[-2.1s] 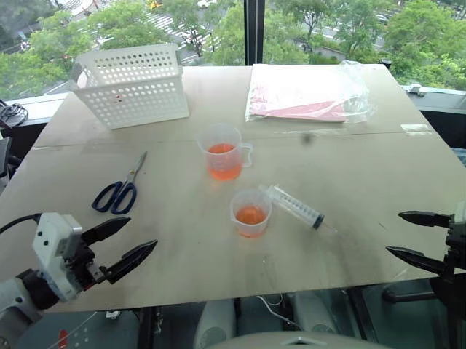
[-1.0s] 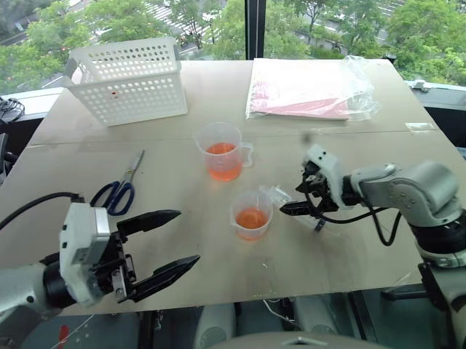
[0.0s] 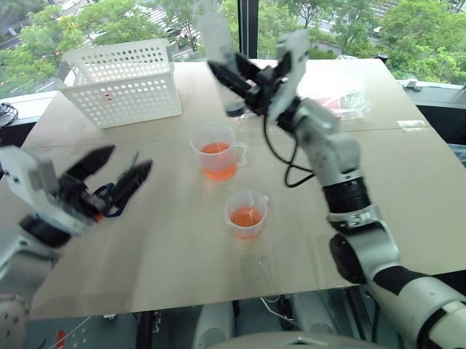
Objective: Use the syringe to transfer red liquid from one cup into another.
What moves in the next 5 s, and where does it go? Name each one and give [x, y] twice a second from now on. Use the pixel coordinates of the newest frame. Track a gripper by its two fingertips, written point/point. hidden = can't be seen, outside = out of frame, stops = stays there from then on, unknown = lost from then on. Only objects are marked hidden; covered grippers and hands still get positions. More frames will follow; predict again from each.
clear plastic syringe: [222, 63] [209, 71] [225, 83] [292, 129] [315, 177] [319, 196] [320, 197] [315, 193] [280, 146] [213, 68] [210, 92]
left gripper: [115, 146]/[152, 161] [101, 116]/[140, 128] [107, 108]/[144, 121] [143, 132]/[173, 153] [196, 177]/[209, 218] [197, 183]/[212, 225] [203, 192]/[217, 234] [203, 192]/[218, 233] [184, 176]/[206, 210] [124, 129]/[158, 147] [135, 110]/[167, 131]
right gripper: [234, 53]/[208, 62] [220, 64]/[194, 72] [235, 76]/[211, 84] [296, 121]/[281, 134] [313, 165]/[302, 180] [315, 185]/[308, 203] [313, 180]/[305, 200] [306, 176]/[298, 191] [282, 128]/[268, 138] [224, 50]/[202, 56] [219, 76]/[199, 85]

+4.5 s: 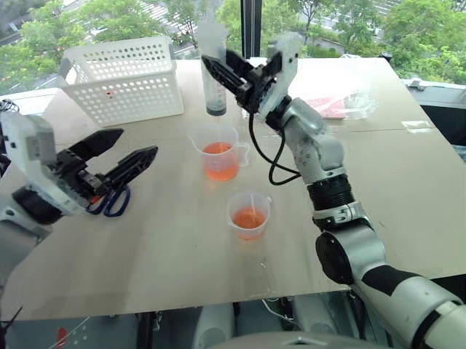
clear plastic syringe: [213, 68] [210, 92] [207, 116] [205, 131] [206, 130] [207, 130] [207, 129] [206, 128] [203, 121] [201, 94] [222, 81]
left gripper: [124, 129]/[158, 147] [135, 110]/[167, 131] [146, 91]/[176, 115] [160, 79]/[187, 102] [179, 81]/[194, 96] [197, 84]/[202, 91] [200, 83]/[203, 88] [199, 80]/[202, 85] [186, 78]/[193, 85] [140, 85]/[164, 100] [155, 118]/[175, 135]
right gripper: [224, 50]/[202, 56] [219, 76]/[199, 85] [214, 102]/[196, 113] [211, 116]/[194, 129] [212, 115]/[195, 127] [213, 113]/[196, 125] [213, 114]/[197, 126] [213, 115]/[196, 127] [211, 110]/[194, 122] [210, 83]/[191, 93] [233, 75]/[214, 84]

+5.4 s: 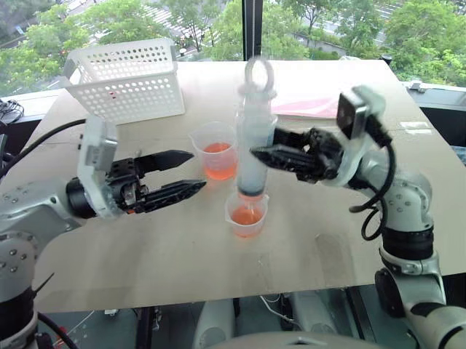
clear plastic syringe: [255, 137] [243, 167] [243, 173] [242, 177] [242, 180] [243, 184] [247, 160] [264, 129] [313, 140] [335, 182] [333, 184]
left gripper: [194, 155]/[207, 182] [196, 141]/[204, 175] [213, 134]/[221, 159] [230, 136]/[235, 151] [244, 140]/[247, 147] [246, 148]/[248, 154] [224, 115]/[238, 148] [204, 118]/[229, 129] [197, 158]/[223, 183] [174, 185]/[196, 219] [162, 190]/[184, 223]
right gripper: [268, 131]/[250, 151] [253, 158]/[237, 177] [252, 163]/[237, 183] [251, 166]/[237, 186] [250, 169]/[236, 190] [251, 169]/[237, 189] [257, 145]/[239, 165] [278, 113]/[258, 128] [319, 123]/[303, 134] [337, 163]/[323, 175] [339, 161]/[324, 179]

